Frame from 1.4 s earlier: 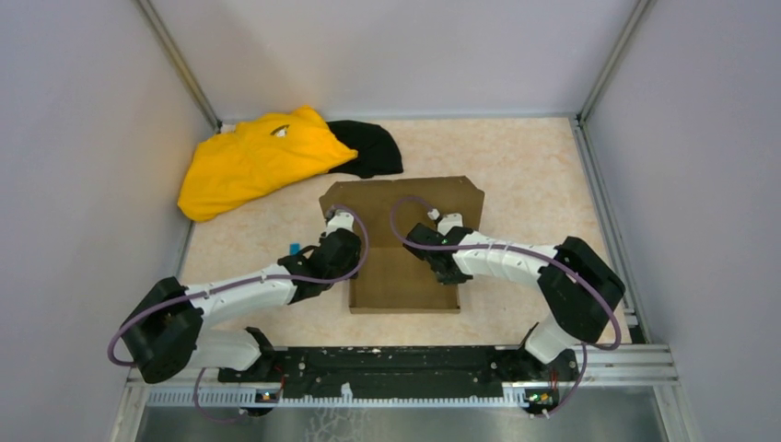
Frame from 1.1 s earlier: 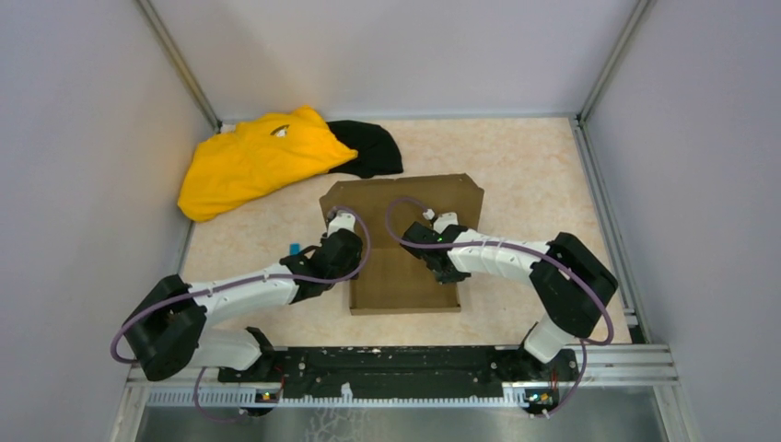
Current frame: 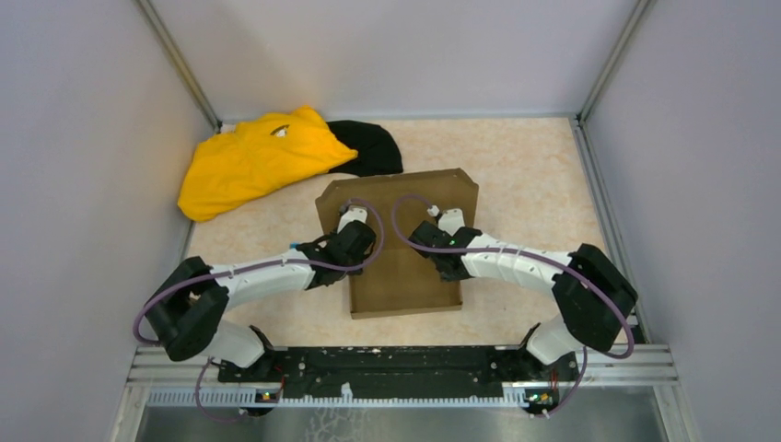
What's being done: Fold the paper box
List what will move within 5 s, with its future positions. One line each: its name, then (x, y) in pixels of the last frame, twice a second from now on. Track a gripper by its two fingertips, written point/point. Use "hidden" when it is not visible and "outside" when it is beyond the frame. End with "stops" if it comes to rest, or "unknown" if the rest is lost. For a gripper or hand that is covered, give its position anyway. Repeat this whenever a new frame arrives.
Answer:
brown cardboard box: (400, 239) (402, 241) (404, 243) (406, 245) (407, 242) (407, 226) (405, 221) (405, 227) (405, 225) (405, 218) (403, 202)
robot's left gripper: (347, 258)/(357, 260) (344, 262)/(358, 265) (345, 274)/(347, 274) (350, 270)/(352, 270) (349, 268)/(351, 268) (347, 255)/(353, 255) (352, 236)/(376, 239) (337, 224)/(370, 224) (315, 246)/(348, 240) (304, 244)/(334, 233) (299, 246)/(329, 235)
robot's right gripper: (455, 271)/(466, 270) (451, 270)/(463, 268) (450, 271)/(461, 269) (450, 272)/(462, 270) (454, 269)/(465, 267) (448, 238)/(459, 237) (435, 208)/(447, 206) (432, 208)/(446, 205) (410, 257)/(433, 249) (391, 234)/(419, 227) (398, 214)/(427, 213)

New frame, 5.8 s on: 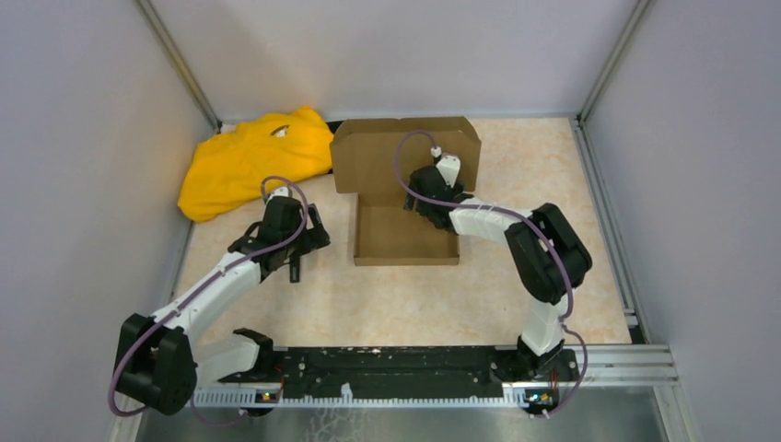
black marker with blue cap: (294, 263) (294, 263) (295, 263) (295, 263) (296, 263) (313, 246) (358, 225) (395, 226) stops
robot's left gripper: (295, 246)/(325, 235) (291, 254)/(321, 242) (286, 264)/(316, 251) (289, 261)/(308, 252) (293, 259)/(300, 255) (302, 247)/(309, 244) (369, 208)/(376, 208) (391, 216)/(400, 216) (382, 210)/(414, 210) (336, 143)/(371, 146) (319, 139)/(351, 151)
robot's right gripper: (413, 199)/(441, 205) (389, 195)/(418, 194) (389, 210)/(418, 207) (393, 217)/(422, 213) (394, 219)/(423, 215) (397, 218)/(426, 214) (421, 197)/(452, 196) (433, 196)/(464, 196) (442, 196)/(478, 195) (458, 151)/(490, 135) (464, 147)/(488, 131)

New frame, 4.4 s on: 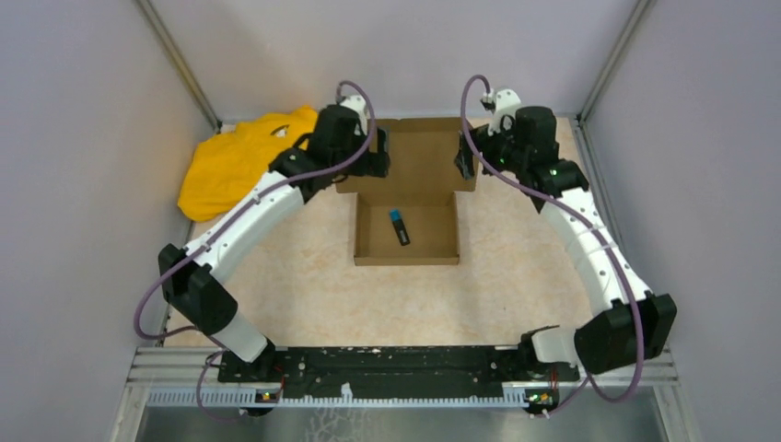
robot's left gripper: (353, 158)/(387, 162) (319, 139)/(352, 149) (321, 141)/(348, 154) (329, 141)/(353, 154) (331, 142)/(348, 151) (336, 143)/(347, 149) (341, 141)/(347, 144) (340, 145)/(344, 147) (340, 145)/(343, 147) (340, 145)/(343, 146) (350, 159)/(353, 160)
robot's right gripper: (457, 160)/(491, 147) (463, 148)/(488, 132) (466, 142)/(482, 131) (465, 145)/(478, 137) (465, 141)/(474, 135) (464, 140)/(469, 137) (458, 144)/(461, 142) (456, 143)/(462, 140) (462, 146)/(471, 140) (465, 143)/(468, 142) (465, 149)/(467, 148)

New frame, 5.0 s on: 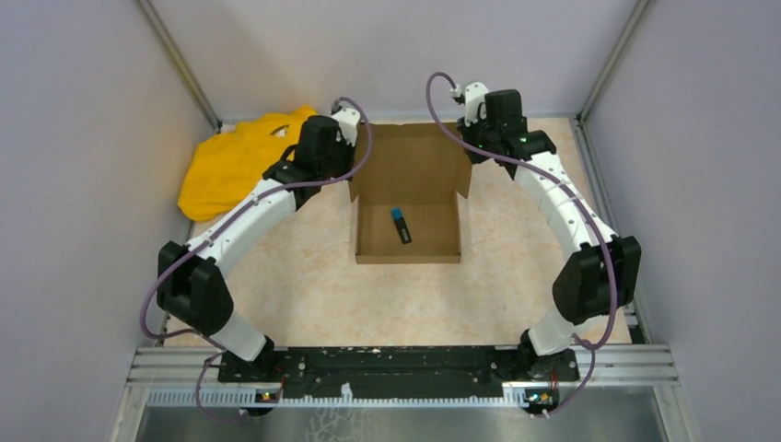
brown cardboard box: (409, 192) (412, 197) (415, 204) (415, 210) (416, 214) (416, 218) (415, 225) (413, 234) stops
black marker with blue cap: (400, 226) (404, 229) (406, 235) (406, 238) (406, 239) (406, 241) (406, 240) (402, 239) hidden hidden hidden
robot's left gripper: (351, 160)/(354, 161) (356, 169)/(360, 170) (359, 176)/(362, 177) (361, 182)/(365, 183) (361, 186)/(365, 187) (362, 191)/(366, 192) (361, 205)/(364, 206) (359, 219)/(362, 220) (352, 242)/(358, 243) (346, 262)/(356, 263) (336, 271)/(345, 271)
robot's right gripper: (464, 150)/(466, 149) (467, 159)/(468, 159) (467, 163)/(468, 163) (469, 169)/(469, 169) (468, 173)/(469, 173) (468, 177)/(469, 177) (467, 188)/(468, 188) (466, 201)/(467, 201) (462, 223)/(463, 223) (467, 248)/(469, 248) (469, 252)/(484, 252)

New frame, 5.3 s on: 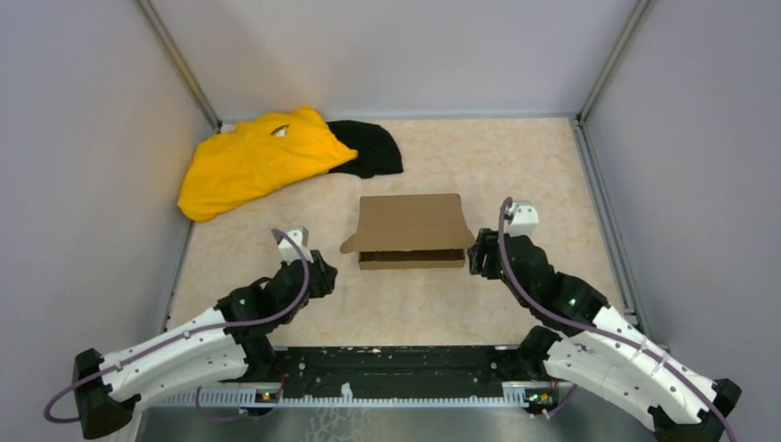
robot's left gripper: (327, 270)/(335, 269) (350, 227)/(374, 228) (366, 239)/(379, 242) (366, 253)/(380, 254) (338, 236)/(361, 237) (328, 243)/(360, 244) (334, 246)/(362, 248) (347, 249)/(373, 253) (356, 254)/(379, 258) stops
robot's right gripper: (470, 248)/(491, 248) (441, 217)/(467, 213) (444, 235)/(448, 235) (446, 254)/(448, 254) (471, 228)/(493, 233) (466, 232)/(493, 239) (460, 228)/(481, 236) (457, 235)/(475, 241) (453, 238)/(470, 244) stops

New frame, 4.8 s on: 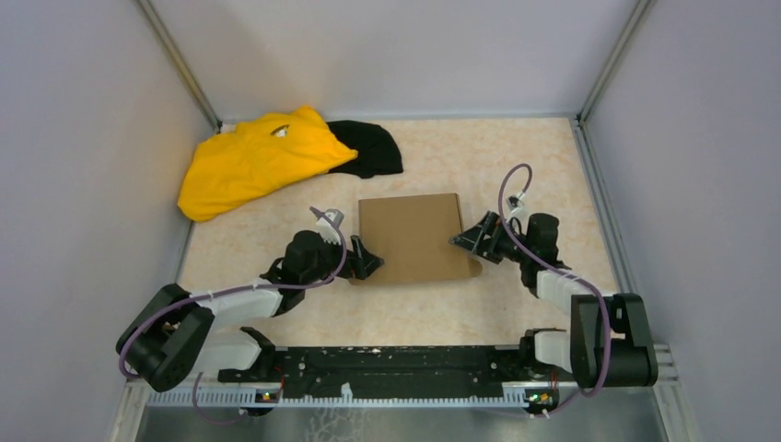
robot's left gripper: (360, 255)/(382, 260) (360, 256)/(382, 261) (357, 252)/(378, 258) (354, 243)/(376, 249) (351, 236)/(374, 242) (347, 245)/(371, 246) (341, 237)/(365, 234) (342, 249)/(366, 242) (344, 253)/(367, 244) (341, 253)/(365, 242) (340, 250)/(363, 235)
robot's right gripper: (450, 239)/(466, 246) (448, 239)/(464, 246) (448, 235)/(464, 240) (449, 228)/(465, 232) (450, 227)/(466, 231) (448, 225)/(463, 233) (447, 228)/(461, 239) (448, 224)/(462, 238) (448, 219)/(463, 235) (449, 218)/(462, 237) (448, 212)/(461, 235)

